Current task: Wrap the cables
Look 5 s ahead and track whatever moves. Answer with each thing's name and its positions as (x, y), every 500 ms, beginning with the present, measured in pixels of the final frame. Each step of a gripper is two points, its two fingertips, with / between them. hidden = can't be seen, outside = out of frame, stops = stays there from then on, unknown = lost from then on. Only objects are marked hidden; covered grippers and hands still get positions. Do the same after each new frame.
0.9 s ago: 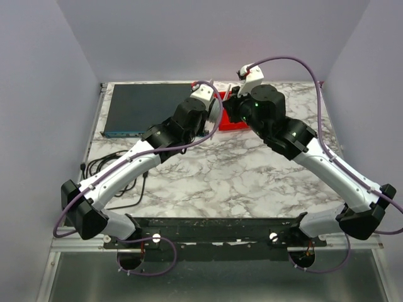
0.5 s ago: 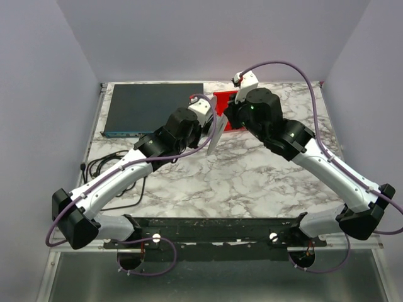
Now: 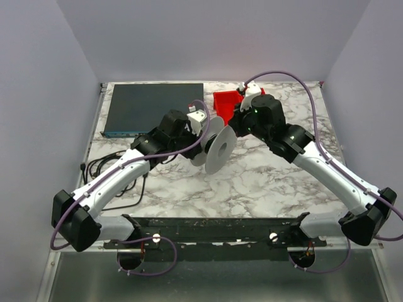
grey plastic spool: (213, 145) (222, 159) (228, 166) (229, 166) (230, 163) (229, 160) (230, 157) (230, 155) (226, 153) (224, 152) (223, 151)
robot's left gripper: (202, 150)/(202, 150) (215, 169)/(215, 169) (215, 168)/(215, 168) (214, 167)/(214, 167) (215, 163)/(215, 163) (214, 161)/(214, 161) (214, 159)/(214, 159) (214, 156)/(214, 156) (208, 156)/(212, 157) (203, 155)/(210, 155) (194, 154)/(204, 154)
robot's right gripper: (231, 121)/(231, 121) (232, 136)/(232, 136) (228, 137)/(228, 137) (228, 135)/(228, 135) (228, 129)/(233, 129) (232, 122)/(244, 123) (243, 123)/(258, 126) (233, 150)/(247, 152) (234, 154)/(249, 156) (233, 152)/(247, 153) (231, 149)/(245, 151)

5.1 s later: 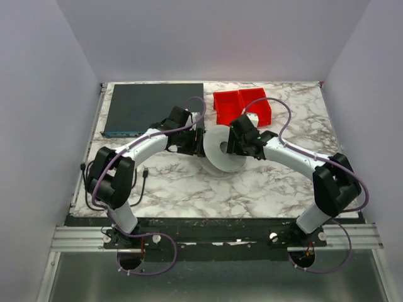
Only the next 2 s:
robot's left gripper: (194, 154)/(204, 154) (191, 162)/(204, 162) (183, 162)/(198, 160) (172, 139)/(193, 140) (165, 134)/(187, 136)
robot's right gripper: (231, 149)/(245, 151) (228, 147)/(242, 149) (223, 148)/(237, 149) (221, 126)/(243, 131) (238, 120)/(258, 126)

